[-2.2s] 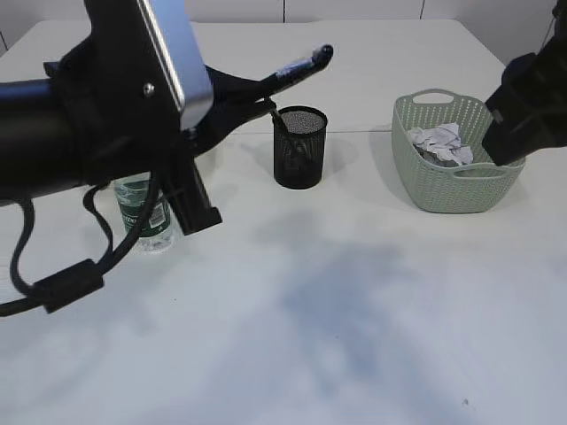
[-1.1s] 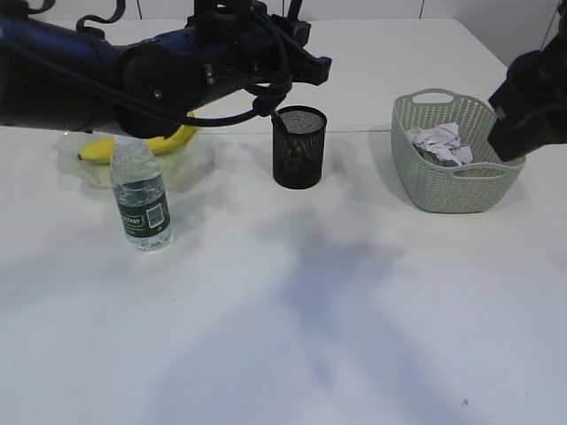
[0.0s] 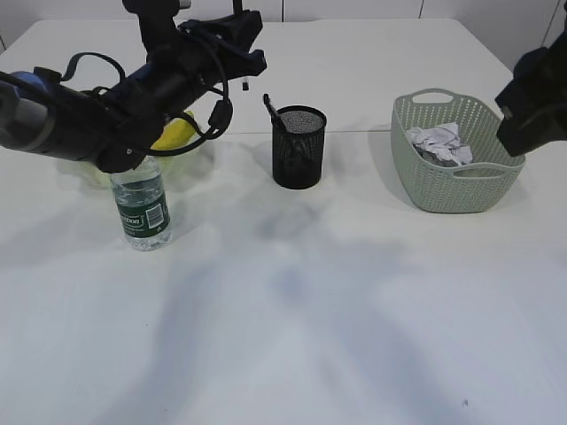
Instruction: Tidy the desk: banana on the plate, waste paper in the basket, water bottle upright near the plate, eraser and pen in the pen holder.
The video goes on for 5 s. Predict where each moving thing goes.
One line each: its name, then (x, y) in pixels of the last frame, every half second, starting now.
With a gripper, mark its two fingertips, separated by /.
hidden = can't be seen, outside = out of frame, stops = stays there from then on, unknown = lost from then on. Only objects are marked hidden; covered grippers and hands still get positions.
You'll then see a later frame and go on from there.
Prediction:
black pen: (241, 40) (259, 45) (275, 49) (282, 49) (293, 50) (306, 50) (296, 53) (293, 62) (291, 68) stops
robot's left gripper: (255, 19)/(257, 19) (282, 18)/(284, 18) (289, 53)/(290, 53) (293, 47)/(295, 47) (318, 52)/(320, 53) (320, 56)/(321, 56) (305, 59)/(306, 59) (303, 74)/(304, 74) (304, 76)/(305, 76) (304, 80)/(305, 80) (302, 72)/(304, 72)
robot's right gripper: (513, 145)/(552, 125) (515, 144)/(554, 123) (521, 140)/(561, 118) (524, 138)/(563, 116) (527, 136)/(565, 114) stops

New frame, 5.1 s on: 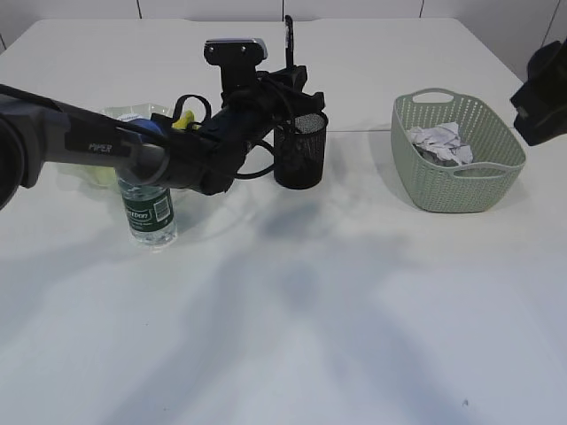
black pen: (290, 66) (289, 67) (291, 79) (295, 85) (298, 102) (299, 128) (299, 133) stops
robot's left gripper: (298, 73)/(299, 73) (298, 75)/(299, 75) (299, 85)/(301, 85) (301, 86)/(303, 86) (302, 86)/(310, 87) (301, 77)/(310, 78) (300, 58)/(309, 58) (293, 25)/(302, 25) (234, 15)/(245, 16) (177, 21)/(188, 21) (63, 57)/(79, 55)

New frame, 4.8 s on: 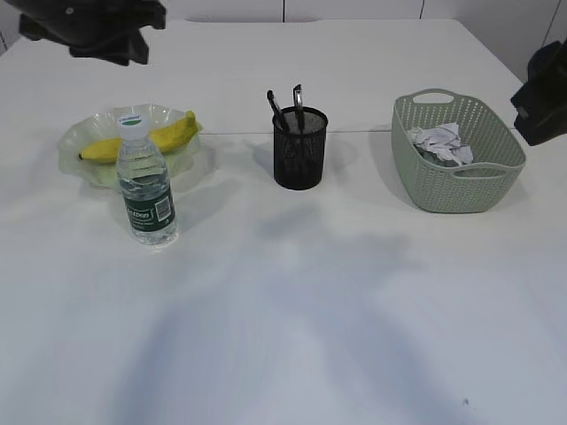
robot's left gripper: (133, 53)/(145, 52) outside/(12, 53) outside outside outside stops
robot's right gripper: (533, 134)/outside (532, 133)/outside outside outside outside outside stops

